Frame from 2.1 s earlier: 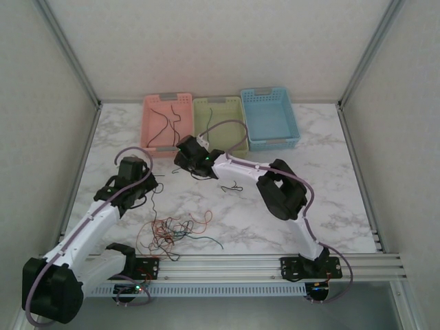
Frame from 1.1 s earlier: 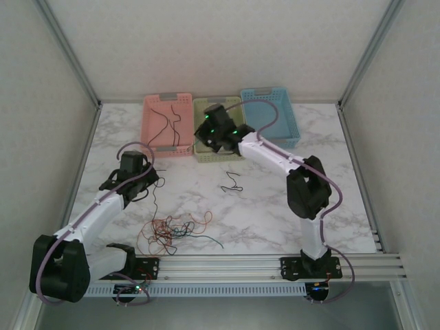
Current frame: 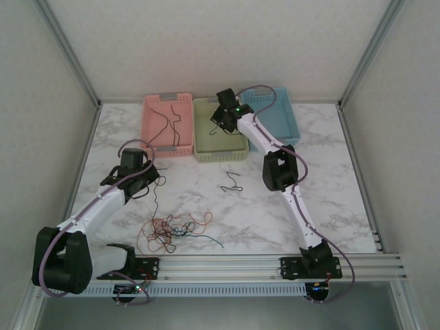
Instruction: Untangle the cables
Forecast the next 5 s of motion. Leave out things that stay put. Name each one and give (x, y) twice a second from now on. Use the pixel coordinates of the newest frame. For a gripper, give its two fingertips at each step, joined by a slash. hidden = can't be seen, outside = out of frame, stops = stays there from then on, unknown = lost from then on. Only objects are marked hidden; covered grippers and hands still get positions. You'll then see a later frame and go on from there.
green cable: (223, 123) (223, 127) (223, 130) stops
short black cable: (232, 184) (232, 184) (232, 184) (232, 184) (232, 184) (231, 174) (229, 157) (233, 140) (247, 121) (258, 116) (259, 120)
robot's left gripper: (151, 170)/(151, 170) (153, 170)/(153, 170) (155, 166)/(156, 166) (156, 165)/(156, 165) (156, 167)/(157, 167) (157, 166)/(157, 166) stops
robot's right gripper: (220, 121)/(220, 121) (212, 124)/(220, 129) (213, 116)/(225, 121) (221, 139)/(233, 142) (227, 179)/(240, 177) (231, 177)/(232, 176) (236, 150)/(236, 150) (233, 134)/(233, 134) (245, 113)/(245, 113) (271, 111)/(271, 111) (266, 107)/(276, 112)

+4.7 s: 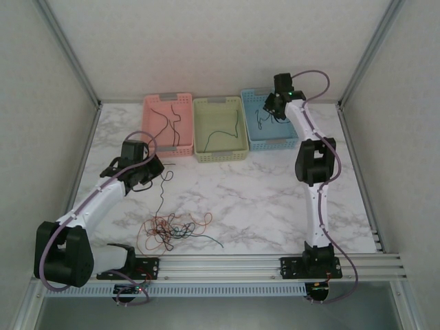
orange cable: (181, 225) (181, 225) (181, 225) (181, 225) (183, 224) (211, 209) (239, 197) (285, 153) hidden (333, 126) (281, 97)
looped black cable: (175, 230) (175, 230) (175, 230) (175, 230) (177, 230) (182, 227) (189, 220) (194, 207) (200, 212) stops
long black cable: (162, 210) (162, 210) (162, 210) (162, 212) (162, 212) (162, 210) (155, 204) (141, 189) (143, 196) (150, 197) (150, 197)
green cable: (193, 237) (193, 237) (193, 237) (193, 237) (193, 237) (196, 237) (196, 233) (183, 219) (177, 225) stops
orange cable: (155, 235) (155, 235) (155, 235) (155, 236) (155, 236) (162, 238) (165, 237) (176, 237) (165, 247) stops
robot's left gripper: (159, 165)/(160, 165) (159, 164)/(159, 164) (158, 165)/(158, 164) (158, 168)/(158, 168) (158, 168)/(158, 168) (152, 168)/(152, 168) (136, 161)/(136, 161) (119, 141)/(119, 141) (133, 148)/(133, 148) (145, 152)/(145, 151) (145, 152)/(145, 152)
robot's right gripper: (270, 107)/(275, 111) (255, 127)/(265, 131) (214, 198)/(225, 197) (201, 218)/(211, 218) (207, 212)/(207, 212) (273, 149)/(273, 149) (336, 145)/(336, 145) (397, 108)/(397, 108) (357, 128)/(357, 128) (337, 87)/(337, 87) (328, 65)/(328, 65)

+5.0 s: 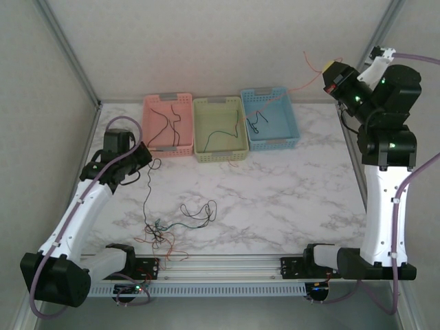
short black cable: (256, 122) (256, 122) (256, 122) (256, 122) (256, 122) (256, 122) (256, 121) (256, 120) (227, 107) (190, 119) (179, 134)
orange cable: (281, 97) (272, 158) (259, 175) (248, 188) stops
robot's left gripper: (145, 152)/(145, 152) (146, 152)/(146, 152) (146, 152)/(146, 152) (147, 152)/(147, 152) (148, 153)/(148, 152) (149, 153)/(149, 153) (149, 155)/(149, 155) (149, 155)/(149, 155) (150, 155)/(150, 154) (154, 152)/(154, 152) (155, 149)/(155, 149)
robot's right gripper: (328, 65)/(328, 65) (306, 107)/(306, 107) (270, 176)/(270, 176) (252, 182)/(261, 184) (267, 155)/(286, 155) (261, 116)/(276, 119) (257, 115)/(265, 119) (257, 119)/(257, 119) (239, 93)/(239, 93) (188, 114)/(188, 114) (169, 122)/(183, 125)

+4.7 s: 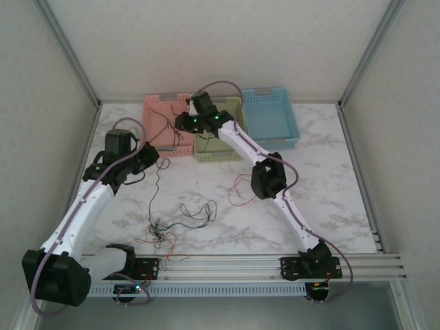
long black cable: (155, 197) (158, 197) (161, 196) (163, 195) (165, 194) (167, 193) (168, 192) (168, 193) (167, 192) stops
orange cable: (165, 247) (168, 247) (170, 247) (172, 246) (174, 245) stops
robot's left gripper: (155, 151)/(155, 151) (156, 148)/(156, 148) (161, 148)/(161, 148) (165, 149)/(165, 149) (168, 147)/(169, 147) (170, 144)/(170, 144) (168, 143)/(169, 143) (166, 147)/(166, 147) (164, 149)/(164, 149) (166, 148)/(166, 148) (168, 139)/(168, 139)
robot's right gripper: (176, 124)/(180, 125) (171, 117)/(186, 119) (191, 103)/(208, 104) (209, 111)/(226, 111) (217, 115)/(234, 115) (219, 114)/(236, 114) (221, 114)/(239, 114) (224, 117)/(242, 117) (229, 122)/(247, 122) (238, 160)/(255, 161) (235, 184)/(250, 185)

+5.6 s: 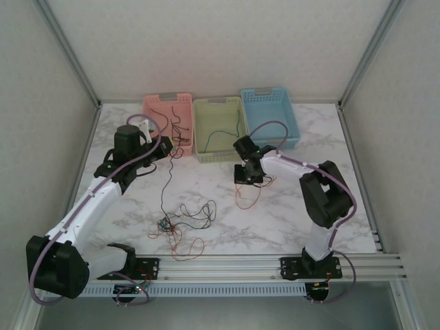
orange cable: (252, 188) (257, 157) (265, 115) (268, 91) (269, 88) (265, 101) (265, 113) stops
looped black cable: (200, 212) (200, 212) (200, 212) (200, 212) (200, 212) (200, 212) (200, 212) (200, 212) (200, 212) (200, 212) (221, 183)
long black cable: (168, 188) (169, 183) (170, 166) (169, 173) (168, 175) (168, 175) (168, 175) (166, 181) (162, 190) (161, 192) (157, 192)
green cable: (180, 224) (181, 223) (188, 217) (185, 216) (184, 216) (184, 216) (184, 216) (184, 217) (179, 222) stops
orange cable: (178, 244) (179, 242) (180, 233) (180, 236) (179, 237) (179, 237) (179, 237) (178, 239) (177, 243) stops
robot's left gripper: (170, 139)/(170, 139) (170, 131)/(170, 131) (166, 113)/(166, 113) (168, 124)/(168, 124) (168, 126)/(168, 126) (168, 127)/(168, 127) (168, 127)/(168, 127) (167, 133)/(167, 133) (160, 145)/(161, 145) (158, 149)/(159, 149) (151, 148)/(151, 148)
robot's right gripper: (242, 181)/(242, 181) (267, 117)/(267, 117) (276, 78)/(276, 78) (278, 55)/(278, 55) (286, 30)/(286, 30) (271, 79)/(271, 79) (258, 94)/(270, 100) (245, 120)/(257, 123) (215, 196)/(228, 194) (208, 204)/(216, 203) (226, 169)/(226, 169)

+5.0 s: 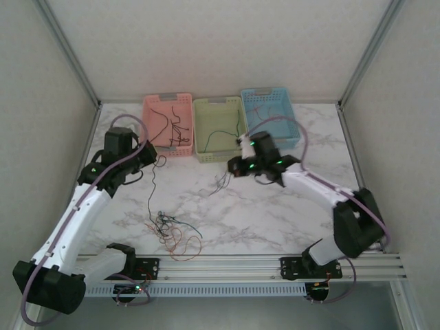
looped black cable: (221, 183) (226, 165) (231, 147) (229, 129) (198, 117) (179, 117) (181, 129) (182, 133) stops
long black cable: (157, 192) (158, 196) (158, 200) (158, 203) (158, 203) (157, 204) (157, 204) (159, 197) (166, 174) (168, 170) (167, 170)
orange cable: (177, 243) (175, 244) (173, 244) (171, 244) (171, 244) (171, 244) (170, 245) (172, 242) (178, 230) (176, 226) (175, 226)
robot's left gripper: (150, 147)/(150, 147) (146, 108)/(146, 108) (160, 150)/(160, 150) (160, 155)/(160, 155) (159, 154)/(159, 154) (157, 156)/(157, 156) (156, 157)/(156, 156) (157, 151)/(157, 151) (162, 121)/(162, 121) stops
robot's right gripper: (227, 167)/(227, 167) (265, 144)/(265, 144) (258, 123)/(258, 123) (243, 110)/(243, 110) (210, 87)/(210, 87) (185, 90)/(185, 90) (173, 111)/(184, 114) (192, 109)/(204, 108) (208, 200)/(219, 195) (192, 221)/(198, 205) (186, 230)/(189, 214)

